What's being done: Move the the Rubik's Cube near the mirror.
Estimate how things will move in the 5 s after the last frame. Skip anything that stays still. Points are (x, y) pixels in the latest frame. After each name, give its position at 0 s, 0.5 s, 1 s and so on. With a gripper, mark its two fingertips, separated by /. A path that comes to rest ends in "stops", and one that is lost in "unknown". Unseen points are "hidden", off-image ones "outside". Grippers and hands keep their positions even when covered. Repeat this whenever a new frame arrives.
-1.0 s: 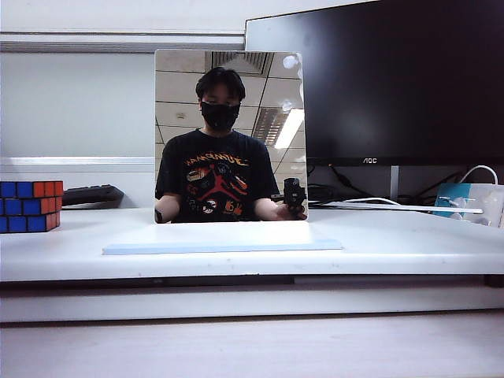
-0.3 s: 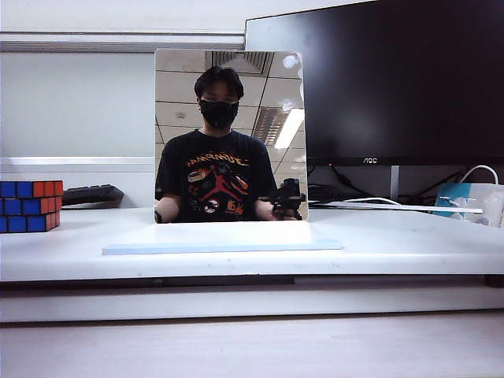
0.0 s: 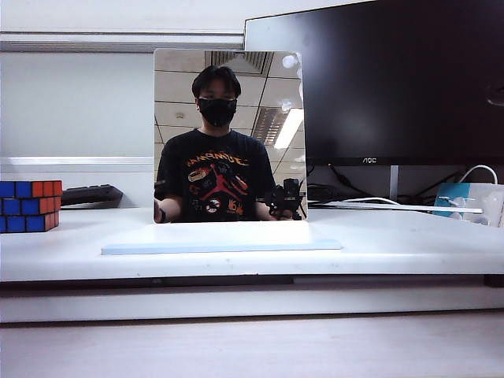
Rubik's Cube: (28, 206) (28, 206) (28, 206) (31, 205) (83, 161) (159, 97) (241, 164) (220, 186) (218, 197) (217, 207) (217, 208)
robot's left gripper: outside outside (13, 150)/(67, 132) (26, 215)/(77, 203) (28, 211)/(70, 201) (145, 112)/(192, 90) (231, 171)/(279, 152) (206, 192)/(253, 176) (193, 189)/(256, 168) (195, 45)/(210, 43) outside
robot's right gripper: (494, 90)/(494, 90) (494, 90)/(494, 90) (495, 90)/(495, 90) (497, 91)/(497, 91) (498, 91)/(498, 91) (498, 91)/(498, 91) (498, 91)/(498, 91) (497, 91)/(497, 91) (497, 91)/(497, 91) (497, 91)/(497, 91) outside

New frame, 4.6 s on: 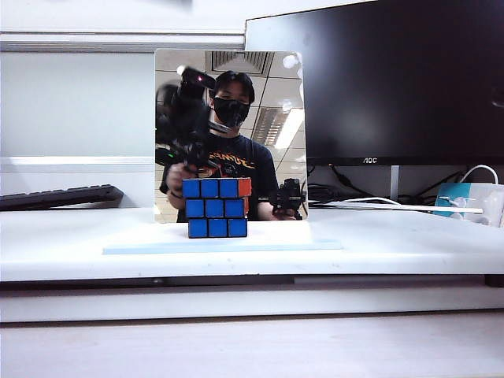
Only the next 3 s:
robot's right gripper: (501, 93)/(501, 93) outside outside stops

